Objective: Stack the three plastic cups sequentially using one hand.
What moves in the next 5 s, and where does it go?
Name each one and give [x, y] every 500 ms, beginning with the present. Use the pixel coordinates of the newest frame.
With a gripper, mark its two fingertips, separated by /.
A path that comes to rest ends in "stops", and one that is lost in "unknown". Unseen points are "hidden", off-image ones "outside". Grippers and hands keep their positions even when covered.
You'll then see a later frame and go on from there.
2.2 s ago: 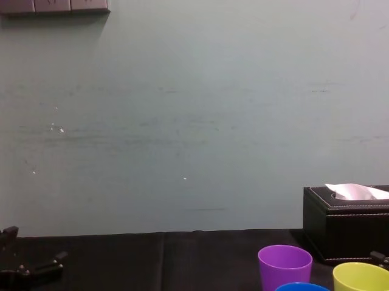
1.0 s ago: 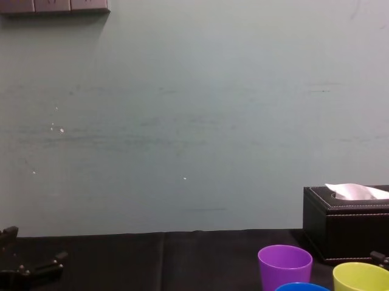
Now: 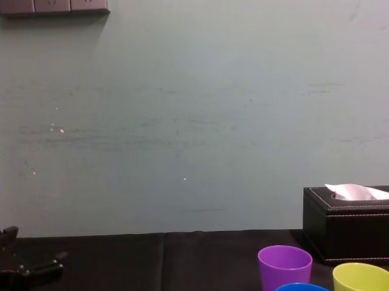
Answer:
yellow plastic cup: [362, 285] [362, 285] [362, 285] [360, 284] [358, 284] [358, 283] [359, 284] [362, 252] [343, 238] [317, 230] [292, 223]
right gripper: outside outside outside outside outside [324, 289]/[372, 282] [326, 287]/[373, 280] [330, 240]/[372, 232] [312, 223]/[351, 215] [287, 216]/[325, 208] [263, 209]/[300, 201]

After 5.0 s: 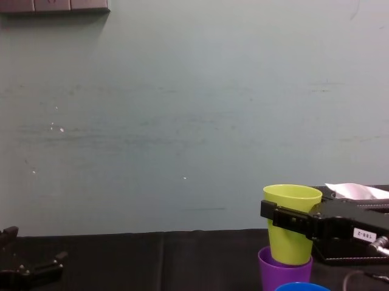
yellow plastic cup: [292, 223] [288, 229] [284, 238] [283, 243] [284, 255] [285, 267] stops
right gripper: [263, 209]/[300, 201] [260, 215]/[297, 207] [255, 226]/[292, 217] [254, 232]/[291, 222] [271, 222]/[307, 209] [287, 212]/[324, 196] [351, 253]/[378, 234] outside outside outside outside

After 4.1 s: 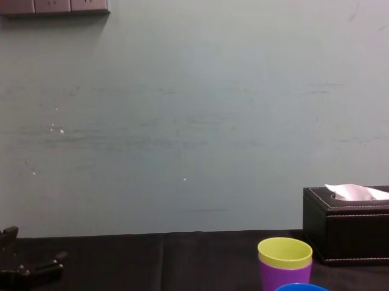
blue plastic cup: [302, 290] [302, 290] [302, 290] [302, 290] [303, 289] [303, 283] [291, 237] [282, 204] [282, 223] [281, 238] [281, 243]
right gripper: outside outside outside [282, 290]/[316, 290] [281, 290]/[313, 290] [278, 290]/[308, 272] [269, 237]/[294, 217] [262, 198]/[283, 178] [262, 217]/[283, 197] [262, 233]/[283, 211] [261, 239]/[283, 216]

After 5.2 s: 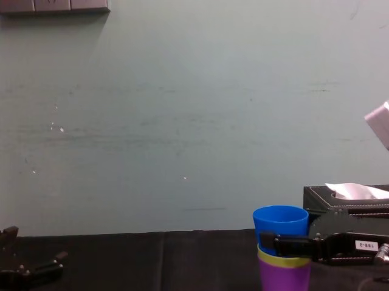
blue plastic cup: [281, 243] [283, 251] [285, 260] stops
right gripper: [261, 239]/[283, 216] [284, 224]/[316, 201] [307, 208]/[349, 186] [327, 221]/[375, 199] [330, 253]/[378, 232] [330, 251]/[379, 229] stops

